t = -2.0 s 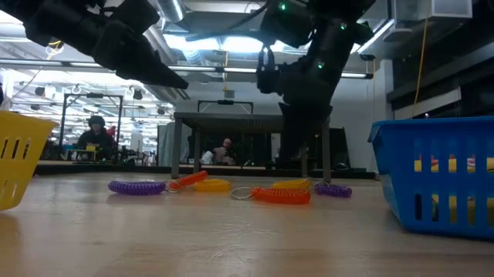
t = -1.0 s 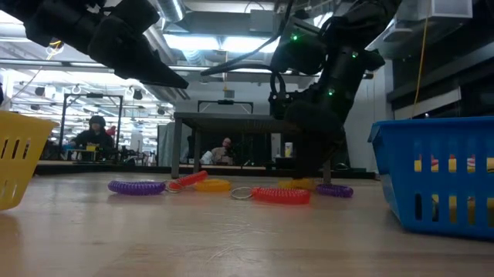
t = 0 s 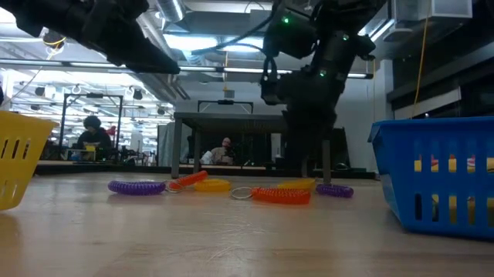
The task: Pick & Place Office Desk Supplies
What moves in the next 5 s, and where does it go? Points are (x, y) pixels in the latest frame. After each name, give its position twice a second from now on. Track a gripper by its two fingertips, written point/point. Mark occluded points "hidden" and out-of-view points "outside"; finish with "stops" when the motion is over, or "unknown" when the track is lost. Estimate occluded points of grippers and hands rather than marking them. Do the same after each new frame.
yellow coil keychain: (296, 185) (296, 185) (293, 176) (290, 169) hidden hidden hidden hidden hidden hidden hidden
robot's left gripper: (182, 70)/(180, 66) (181, 73)/(179, 69) (181, 73)/(178, 69) (179, 71)/(178, 66) (159, 58)/(157, 51) (152, 81)/(150, 76) (142, 99)/(138, 93) stops
robot's right gripper: (285, 169)/(288, 170) (294, 187)/(300, 185) (295, 191)/(296, 190) (288, 155)/(289, 155) (317, 88)/(318, 88) (398, 129)/(398, 130) (426, 162)/(428, 164) (368, 83)/(372, 103) (292, 126)/(297, 135) (283, 197)/(288, 195) (282, 198)/(282, 197)

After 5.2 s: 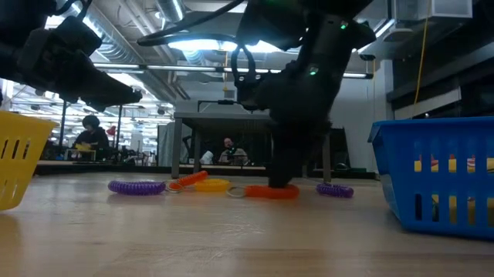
orange coil keychain: (270, 192) (245, 91) (334, 76) (425, 112) hidden hidden hidden hidden hidden hidden hidden
robot's left gripper: (140, 100)/(134, 95) (140, 102)/(134, 96) (139, 104)/(133, 99) (138, 104)/(132, 99) (138, 105)/(132, 99) (138, 105)/(132, 99) (138, 105)/(132, 99) (138, 106)/(131, 100) stops
robot's right gripper: (270, 192)/(270, 192) (249, 87)/(250, 87) (336, 55)/(336, 56) (416, 108)/(416, 108) (433, 146)/(434, 145) (411, 116)/(418, 114) (317, 61)/(326, 68) (304, 127)/(308, 130) (318, 175)/(320, 173) (326, 194)/(327, 189) (320, 195)/(321, 194)

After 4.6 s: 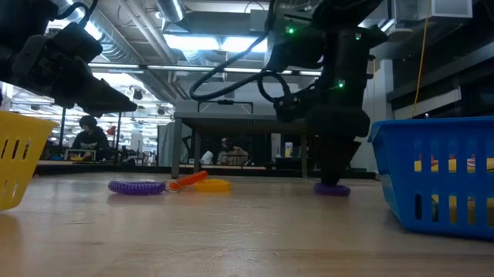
purple coil keychain: (332, 189) (321, 188) (302, 147) (316, 105) hidden hidden hidden hidden hidden hidden hidden
robot's right gripper: (326, 198)/(328, 193) (315, 194)/(315, 193) (284, 138)/(284, 138) (347, 100)/(347, 100) (413, 109)/(413, 109) (443, 162)/(443, 161) (450, 163)/(450, 158) (331, 63)/(338, 69) (234, 33)/(237, 47) (174, 100)/(179, 107) (158, 137)/(163, 140)

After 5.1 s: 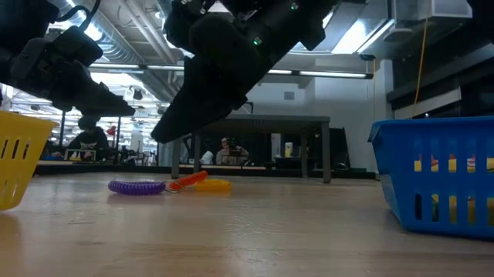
purple coil keychain: (137, 187) (137, 187) (138, 187) (135, 182) (160, 152) (266, 111) (344, 87) hidden hidden hidden hidden
robot's right gripper: (155, 134)/(161, 137) (152, 141)/(157, 144) (144, 187)/(150, 187) (150, 187)/(151, 187) (146, 119)/(146, 119) (275, 94)/(275, 94) (377, 88)/(377, 88) (436, 151)/(435, 150) (431, 138)/(422, 128) (313, 51)/(322, 47) (251, 91)/(259, 88)

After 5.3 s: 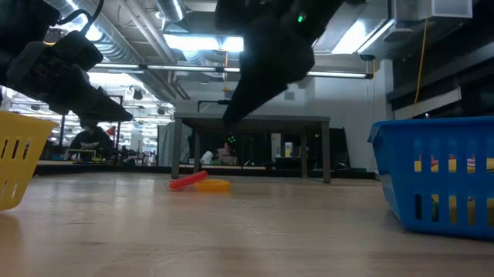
yellow coil keychain: (211, 185) (212, 186) (212, 186) (209, 185) (208, 182) (208, 182) (209, 182) (209, 182) (217, 184) (266, 152) (330, 115)
robot's right gripper: (225, 122)/(227, 120) (214, 160)/(215, 157) (212, 186)/(213, 181) (211, 184)/(211, 184) (231, 189)/(231, 189) (211, 144)/(210, 145) (210, 160)/(209, 161) (206, 195)/(206, 193) (207, 196)/(207, 196) (281, 169)/(280, 169) (335, 108)/(334, 108)

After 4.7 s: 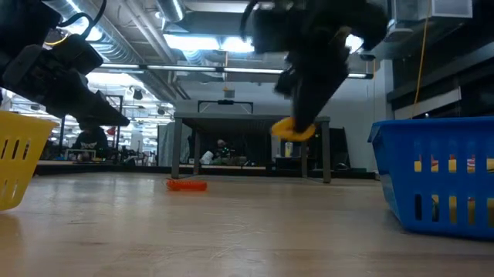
yellow coil keychain: (293, 129) (355, 106) hidden hidden hidden hidden hidden hidden hidden hidden hidden
orange coil keychain: (187, 185) (187, 185) (187, 185) (187, 185) (187, 185) (187, 185) (187, 185) (189, 186) (197, 173) (234, 115) (293, 77)
robot's right gripper: (295, 133)/(295, 134) (360, 111)/(359, 111) (427, 144)/(427, 144) (423, 155)/(421, 155) (357, 97)/(357, 103) (240, 84)/(251, 98) (193, 137)/(209, 146) (185, 186)/(199, 185) (199, 185)/(201, 184) (213, 93)/(214, 94) (290, 55)/(290, 55)

